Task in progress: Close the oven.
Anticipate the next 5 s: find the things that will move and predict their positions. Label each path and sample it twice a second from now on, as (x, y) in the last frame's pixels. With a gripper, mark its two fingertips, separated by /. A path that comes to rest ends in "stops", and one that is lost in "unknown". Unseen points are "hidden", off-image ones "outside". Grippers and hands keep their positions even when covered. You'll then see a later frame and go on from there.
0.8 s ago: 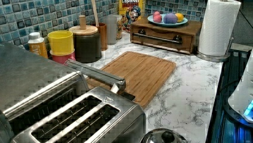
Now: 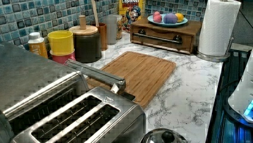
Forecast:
black robot gripper: outside outside outside (110, 60)/(112, 61) (105, 65)/(108, 66) (101, 71)/(103, 72) (103, 76)/(106, 77) (101, 75)/(104, 76) (98, 75)/(101, 76) (98, 75)/(100, 77) (97, 73)/(100, 74)

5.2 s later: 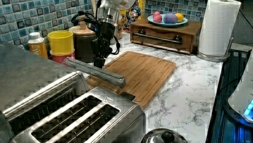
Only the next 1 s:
glass oven door with metal handle: (91, 78) (86, 72) (73, 66)
black robot gripper: (97, 72)/(100, 73) (89, 60)/(92, 61) (63, 51)/(66, 52)

